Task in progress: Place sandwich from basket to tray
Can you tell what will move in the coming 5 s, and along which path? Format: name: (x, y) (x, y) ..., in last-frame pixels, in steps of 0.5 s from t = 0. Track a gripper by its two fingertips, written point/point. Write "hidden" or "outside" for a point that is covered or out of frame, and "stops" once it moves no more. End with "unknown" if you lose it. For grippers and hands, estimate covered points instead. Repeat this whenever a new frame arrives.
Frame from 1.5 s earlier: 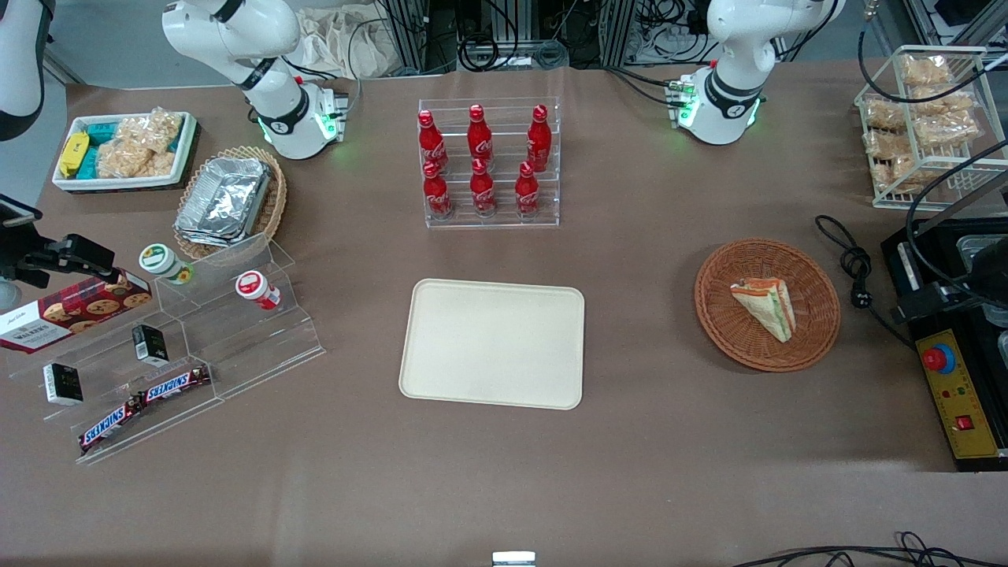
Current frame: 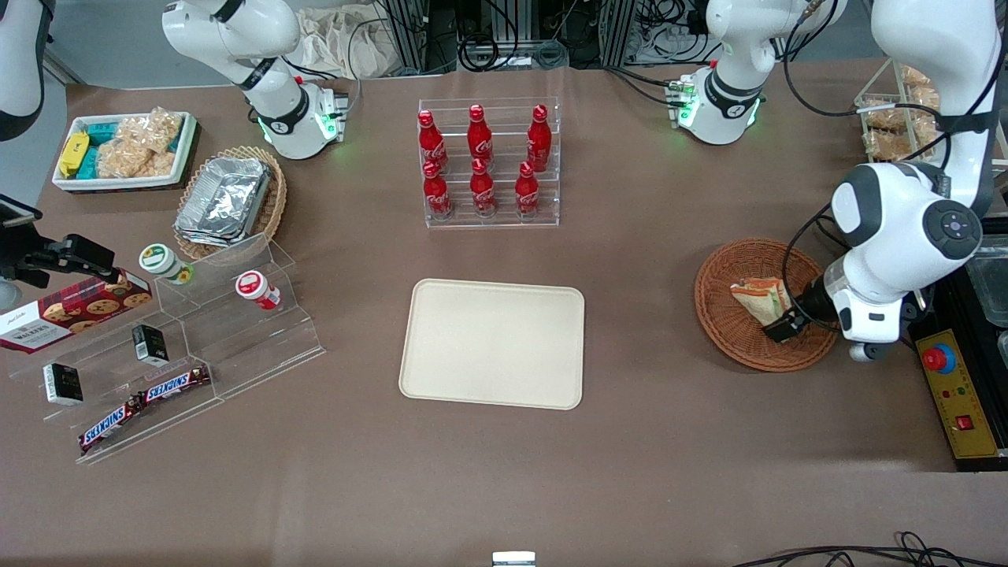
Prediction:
wrapped triangular sandwich: (767, 306) (767, 306) (767, 306) (769, 305) (788, 303) (763, 310) hidden hidden hidden (561, 351) (561, 351)
gripper: (774, 338)/(802, 309) (772, 315)/(798, 286) (764, 311)/(790, 282) (762, 311)/(775, 296) (783, 309)/(793, 298) (764, 302)/(774, 296) (595, 342)/(605, 341) (557, 342)/(566, 342) (551, 346)/(574, 344) (566, 350)/(613, 344) (720, 329)/(773, 309)

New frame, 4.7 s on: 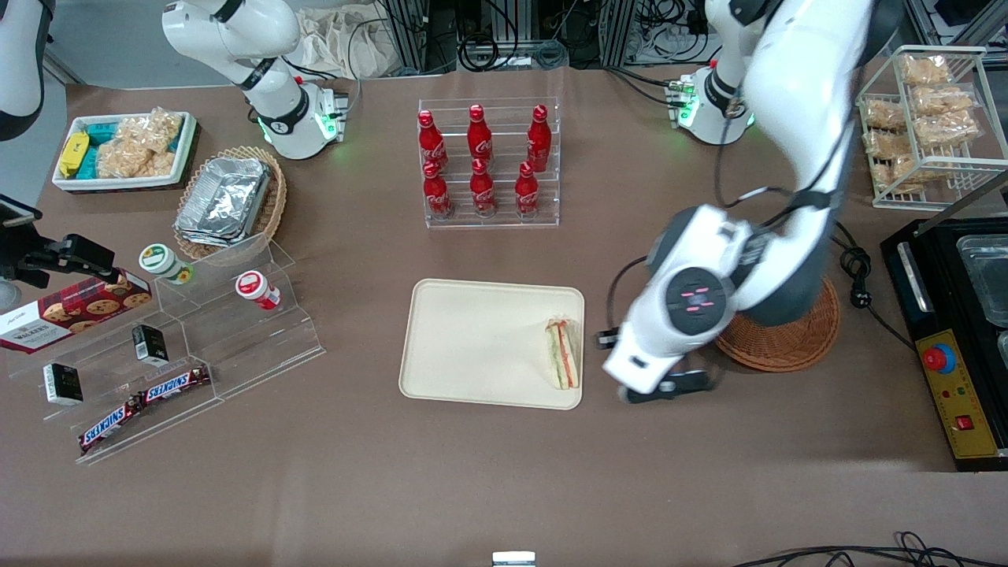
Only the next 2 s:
gripper: (609, 350)/(659, 339) (757, 321)/(811, 300) (802, 317)/(851, 296) (845, 321)/(895, 298) (844, 312)/(905, 305)

